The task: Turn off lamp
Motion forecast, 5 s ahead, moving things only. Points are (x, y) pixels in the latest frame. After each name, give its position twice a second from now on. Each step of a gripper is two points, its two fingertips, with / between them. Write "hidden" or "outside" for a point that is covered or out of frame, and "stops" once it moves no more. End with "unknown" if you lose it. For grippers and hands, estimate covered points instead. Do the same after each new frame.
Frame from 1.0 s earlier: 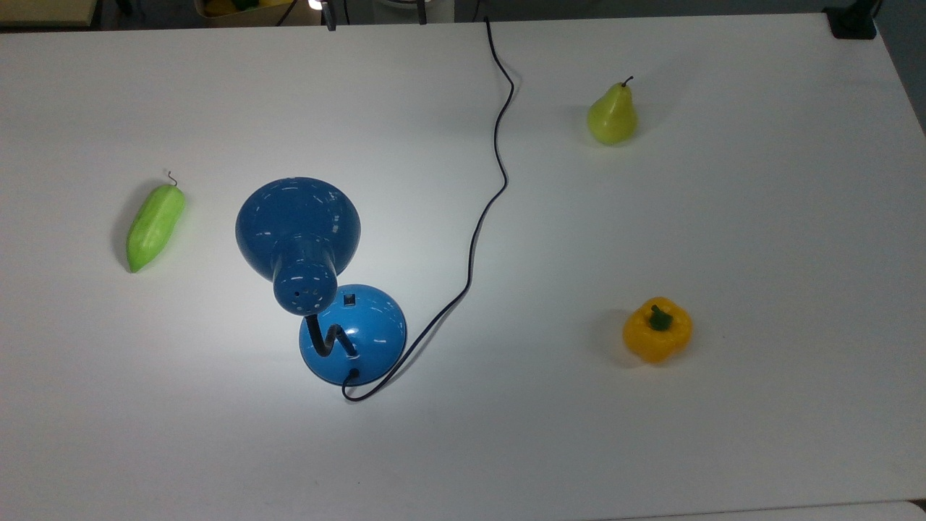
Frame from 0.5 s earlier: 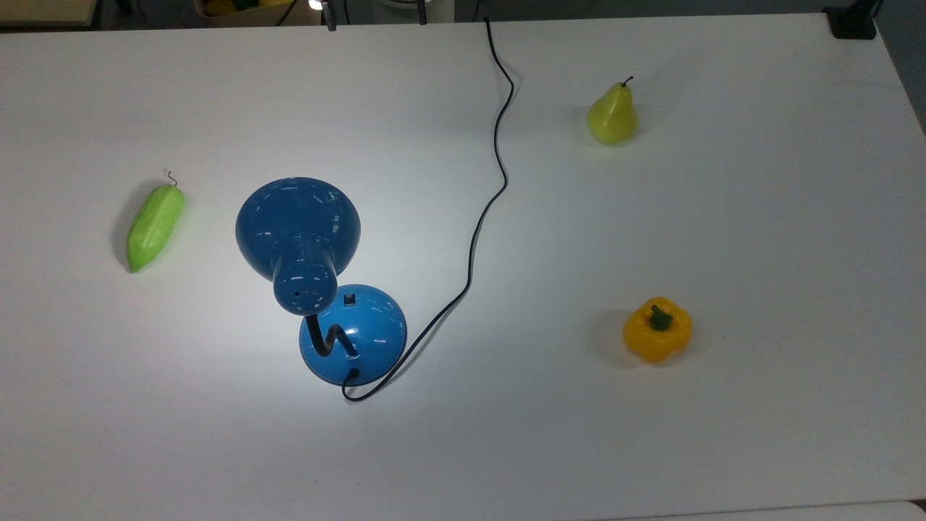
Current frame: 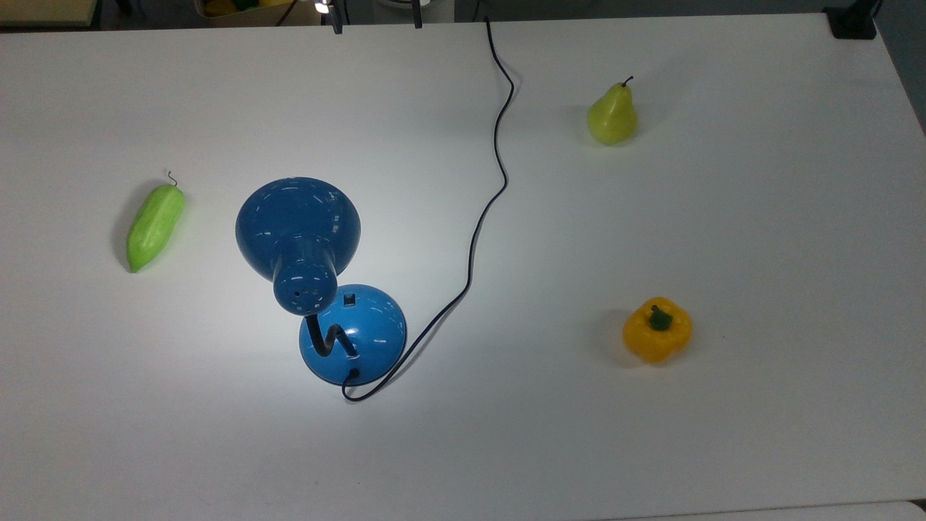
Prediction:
robot gripper: (339, 32)/(418, 26) (371, 38)/(389, 36) (379, 40)/(386, 40) (382, 58)/(389, 58) (373, 94)/(380, 94) (361, 135)/(367, 135) (356, 188)/(363, 188) (347, 229)/(353, 228) (339, 263)/(346, 261) (339, 291)/(345, 290) (339, 306)/(346, 305)

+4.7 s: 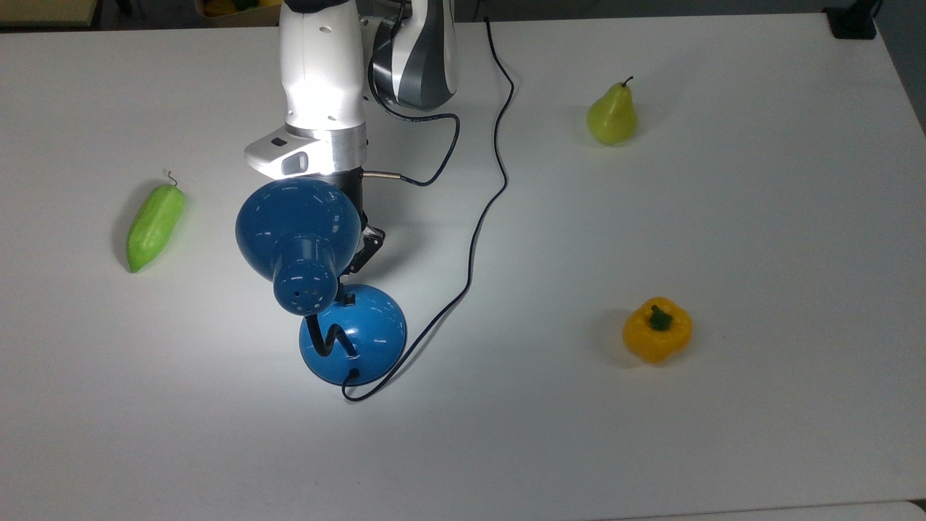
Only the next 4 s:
robot gripper: (339, 304)/(344, 302) (340, 308)/(347, 306) (342, 311)/(349, 310) (343, 309)/(349, 309) (343, 308)/(350, 308) (346, 305)/(352, 305) (359, 271)/(366, 271) (350, 186)/(385, 181) (313, 74)/(382, 76)

